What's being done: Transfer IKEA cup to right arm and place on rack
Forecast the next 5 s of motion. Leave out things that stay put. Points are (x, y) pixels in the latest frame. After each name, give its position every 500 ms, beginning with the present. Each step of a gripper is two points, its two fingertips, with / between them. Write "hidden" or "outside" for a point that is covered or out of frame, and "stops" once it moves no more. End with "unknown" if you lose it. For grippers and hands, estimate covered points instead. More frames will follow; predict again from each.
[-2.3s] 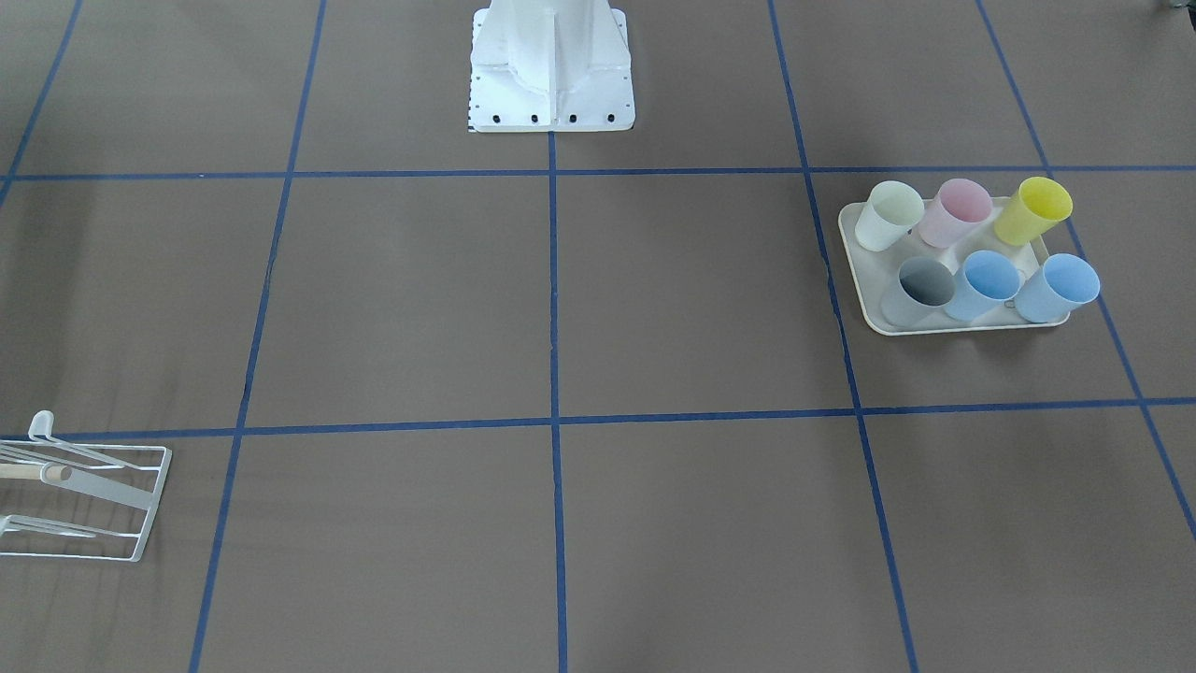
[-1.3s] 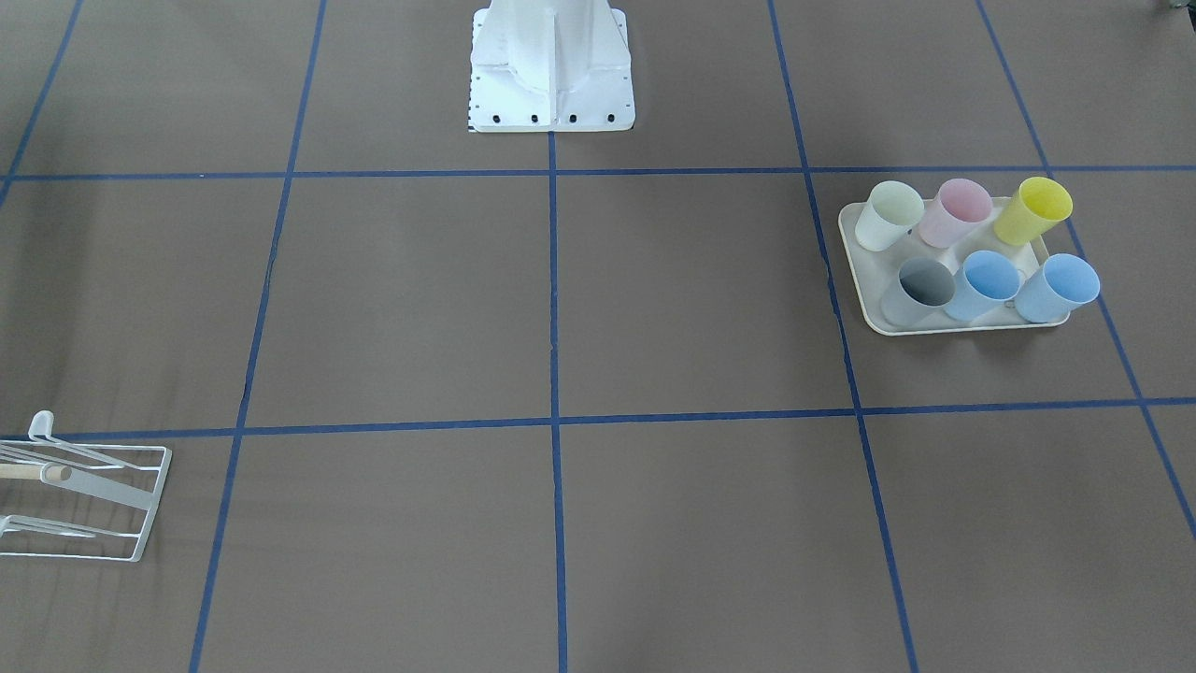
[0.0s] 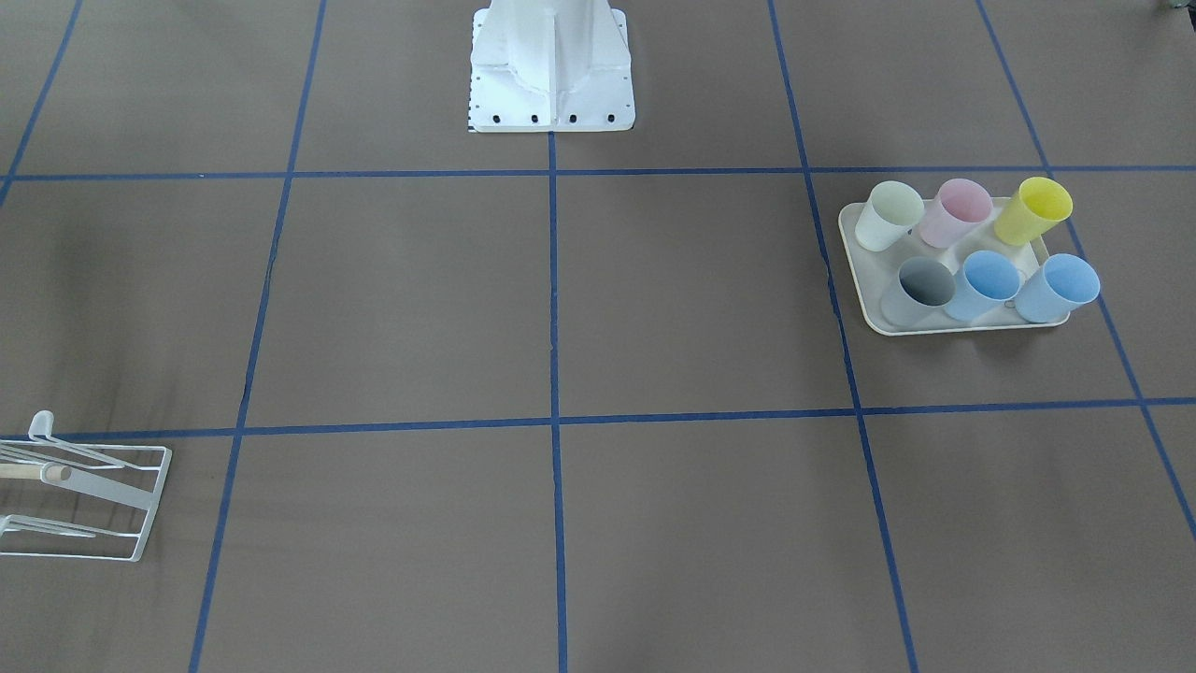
light blue cup: (1058, 288) (1058, 288) (1058, 288) (1058, 288) (1064, 288) (1072, 288) (1079, 288) (1172, 297) (1098, 308) (1023, 319) (948, 326)
robot's left gripper: outside outside/(1193, 254) outside/(1139, 253) (1165, 285)/(1107, 269) (1125, 287)/(1075, 273) (1098, 286)/(1064, 276) (1104, 281)/(1103, 280) outside outside (1157, 323)/(1156, 323) (964, 305)/(963, 305)
robot's right gripper: outside outside (5, 259)/outside (23, 255)/outside (25, 253)/outside (26, 253)/outside (28, 248)/outside (42, 248)/outside (156, 283)/(64, 291) (258, 281)/(176, 287) (342, 271)/(273, 282)

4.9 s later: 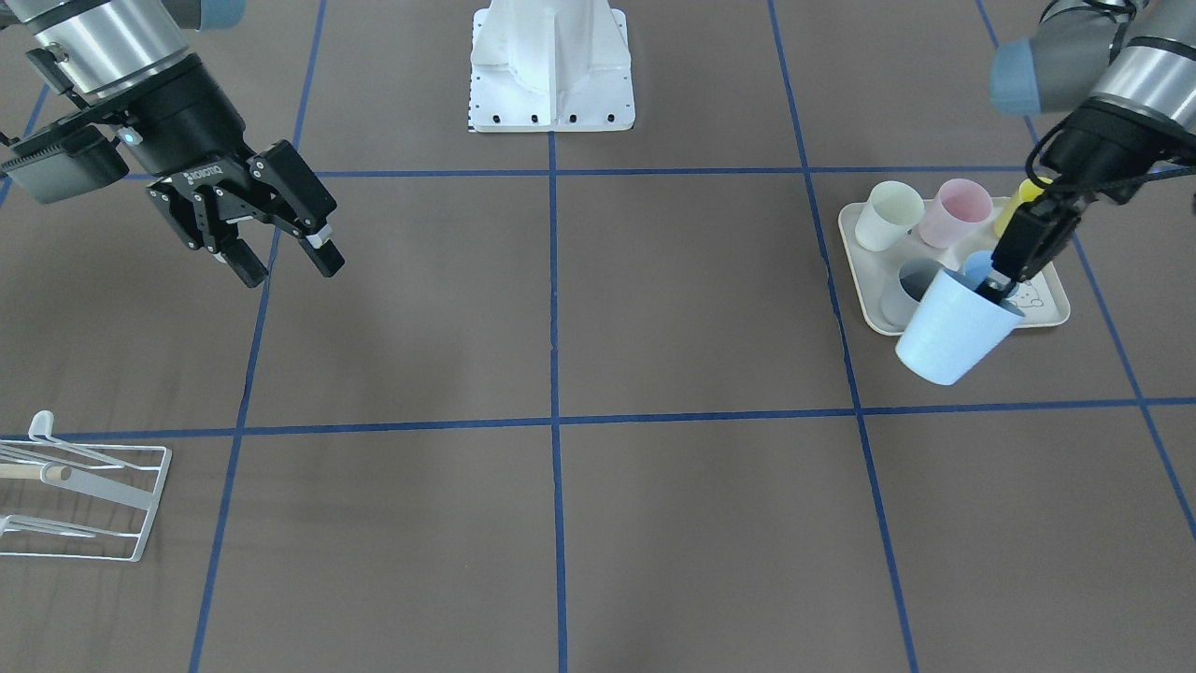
light blue cup: (957, 329) (875, 305) (794, 280) (713, 258) (652, 257) (639, 242) (609, 225) (587, 206) (566, 189) (555, 183) (554, 183)
robot's left gripper: (983, 308)/(982, 308) (845, 278)/(845, 278) (798, 250)/(798, 249) (704, 248)/(705, 248) (645, 249)/(646, 249) (633, 234)/(634, 234) (608, 218)/(609, 218) (592, 201)/(592, 201) (568, 186)/(569, 186) (555, 178)/(555, 178) (551, 175)/(551, 174)
robot's right gripper: (335, 271)/(264, 282) (407, 267)/(358, 291) (450, 241)/(419, 277) (514, 184)/(493, 233) (534, 169)/(516, 220) (538, 172)/(519, 221) (540, 173)/(521, 222) (541, 182)/(521, 228) (543, 181)/(523, 228) (552, 172)/(532, 222) (555, 178)/(534, 227)

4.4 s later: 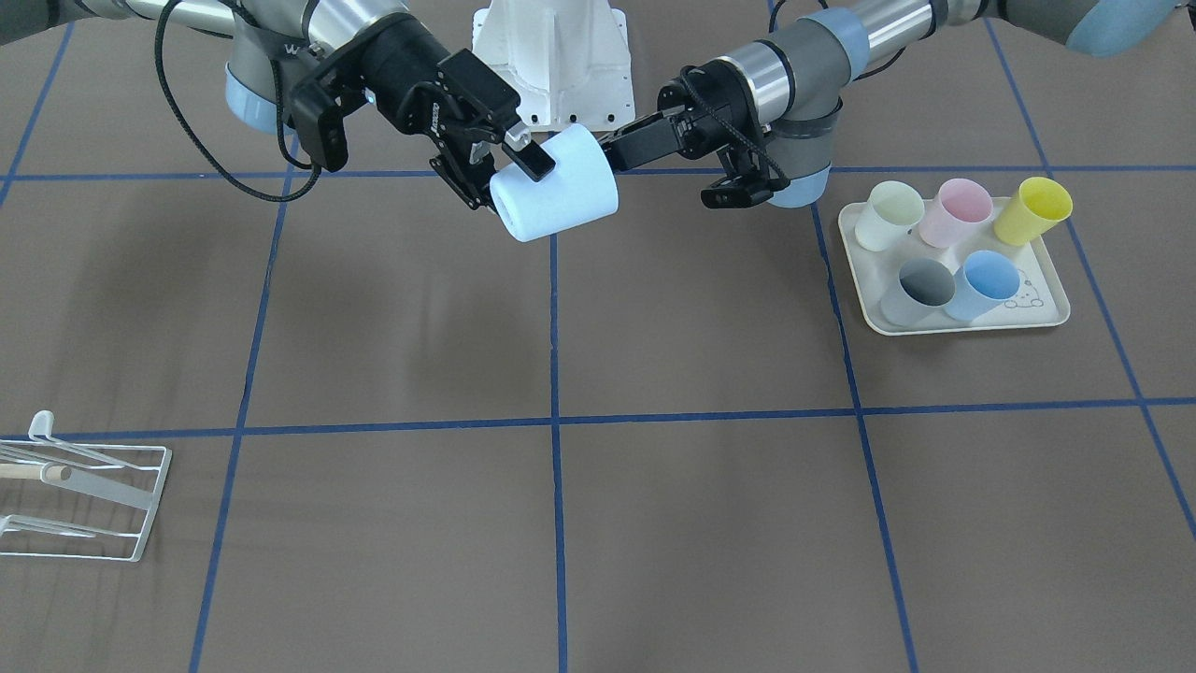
light blue cup: (555, 183) (554, 183) (554, 183) (537, 192) (495, 214) (444, 239) (227, 308) (15, 376) hidden hidden hidden
robot's left gripper: (558, 180)/(559, 180) (551, 175)/(552, 175) (551, 175)/(551, 175) (543, 174)/(556, 172) (548, 171)/(580, 165) (555, 177)/(584, 162) (569, 187)/(589, 158) (598, 215)/(586, 176) (652, 228)/(627, 191) (665, 237)/(637, 207) (666, 239)/(637, 210)
robot's right gripper: (549, 175)/(529, 224) (554, 175)/(534, 224) (556, 186)/(535, 231) (562, 198)/(545, 232) (549, 202)/(533, 238) (446, 256)/(438, 289) (177, 360)/(177, 383) outside outside outside outside

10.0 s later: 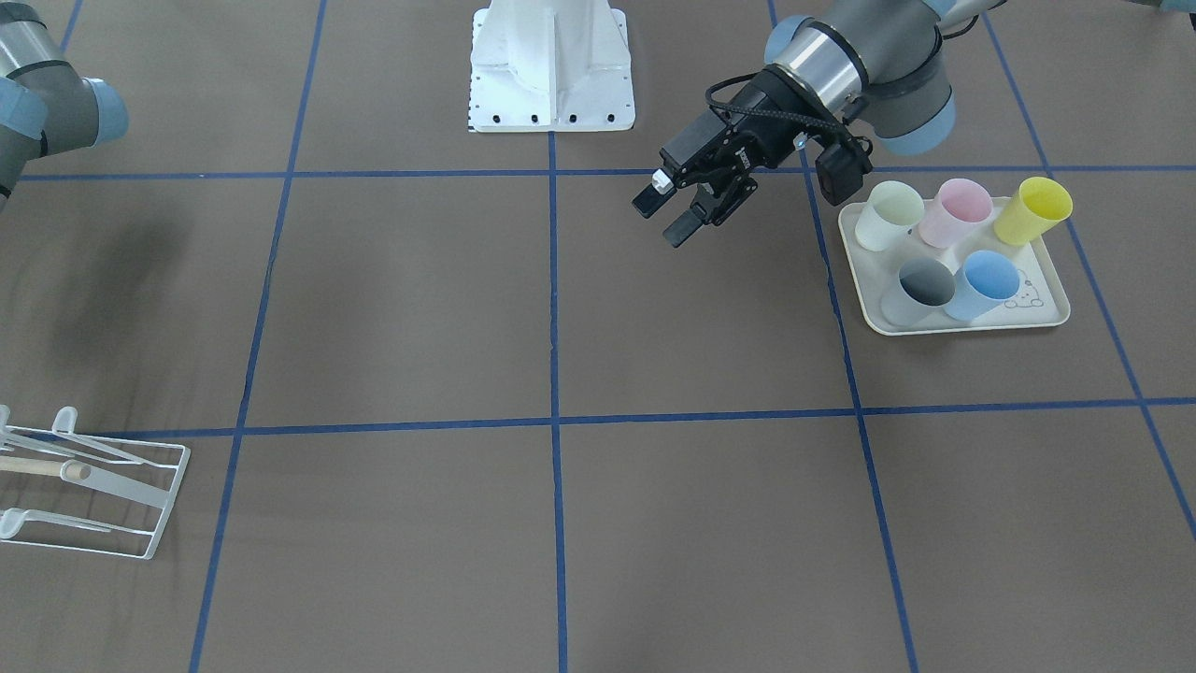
robot's left gripper: (666, 239)/(637, 211) (667, 239)/(638, 212) (665, 239)/(637, 211) (665, 237)/(636, 210) (664, 236)/(636, 209) (663, 235)/(635, 207) (662, 234)/(634, 206) (662, 234)/(633, 206) (662, 233)/(633, 205) (674, 218)/(643, 189) (793, 229)/(747, 201)

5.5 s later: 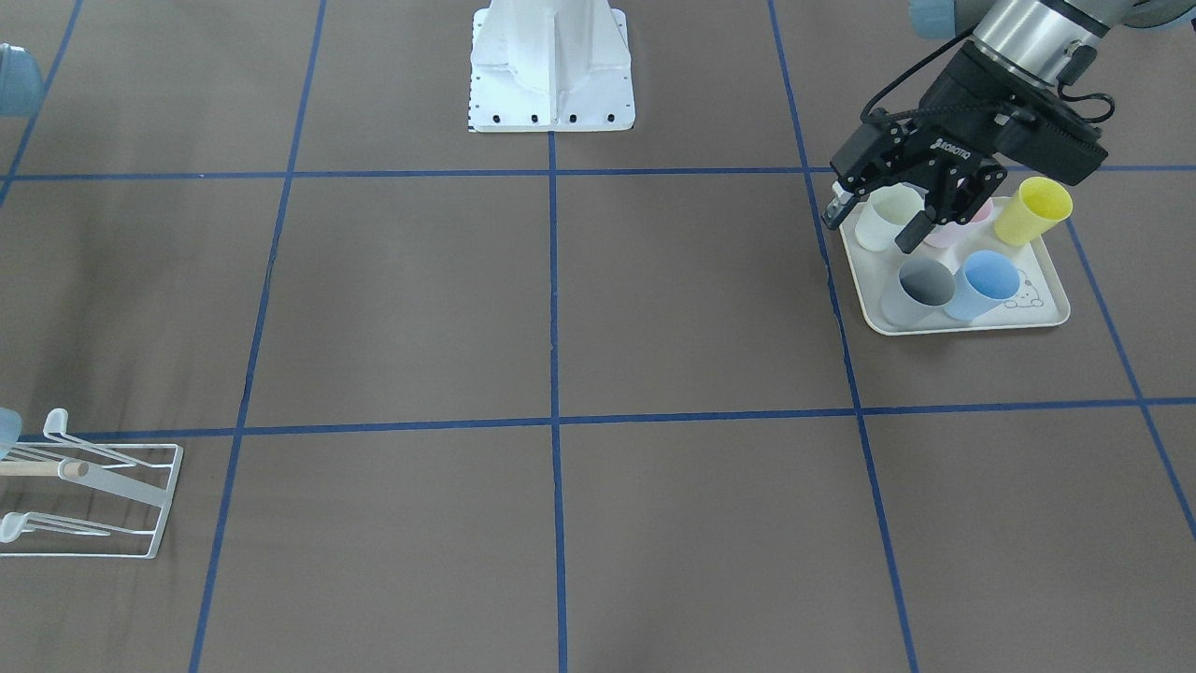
robot's left gripper: (895, 244)/(826, 222) (973, 251)/(891, 226) (1091, 268)/(1006, 239) (1109, 286)/(1030, 263) (1097, 297)/(1023, 277) (1068, 303)/(999, 282) (1070, 299)/(1002, 278) (1068, 296)/(1000, 276) (1056, 294)/(991, 274) (1032, 288)/(1005, 280) (1000, 277)/(999, 276)
robot's right gripper: outside (8, 348)/outside (83, 311)/(45, 329) (113, 296)/(86, 316) (116, 296)/(89, 316) (114, 296)/(87, 315) (115, 295)/(87, 315) (114, 294)/(85, 314) stops

